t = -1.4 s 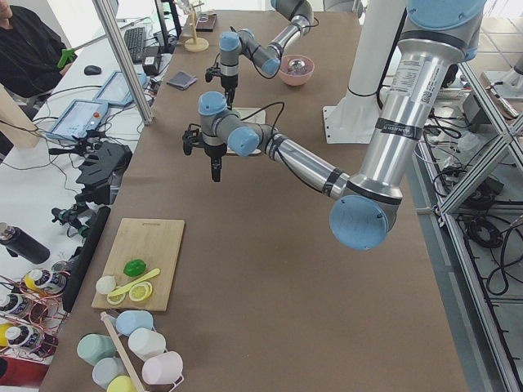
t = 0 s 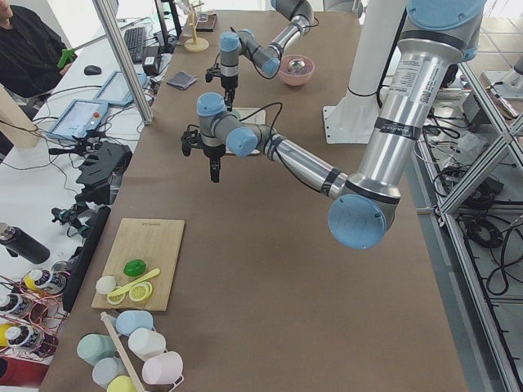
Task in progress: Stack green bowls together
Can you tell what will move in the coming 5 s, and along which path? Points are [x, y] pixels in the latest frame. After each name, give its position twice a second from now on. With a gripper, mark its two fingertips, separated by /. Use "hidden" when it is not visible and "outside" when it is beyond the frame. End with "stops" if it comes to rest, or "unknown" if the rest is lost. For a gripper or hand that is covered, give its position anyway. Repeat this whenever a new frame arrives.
robot's left gripper: [216, 181]/[217, 162] [216, 181]/[217, 162] [216, 181]/[217, 162] [216, 180]/[217, 161] [216, 180]/[217, 161] [216, 181]/[217, 162] [215, 181]/[216, 162] [212, 188]/[214, 168] [205, 202]/[205, 181] [204, 230]/[207, 206] [206, 239]/[209, 215]
robot's right gripper: [229, 111]/[230, 111] [230, 111]/[230, 111] [230, 112]/[230, 111] [231, 112]/[231, 112] [231, 113]/[232, 112] [231, 115]/[233, 109] [230, 111]/[233, 101] [237, 91]/[240, 81] [240, 63]/[240, 54] [242, 38]/[241, 30] [253, 18]/[251, 10]

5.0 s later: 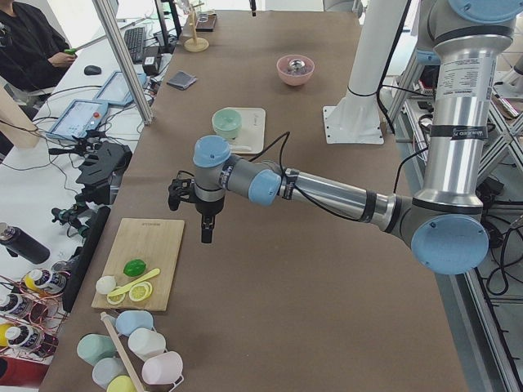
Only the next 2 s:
robot's left gripper: [206, 240]/[209, 215] [223, 255]/[222, 228] [237, 271]/[233, 242] [236, 278]/[232, 249] [235, 279]/[231, 250]

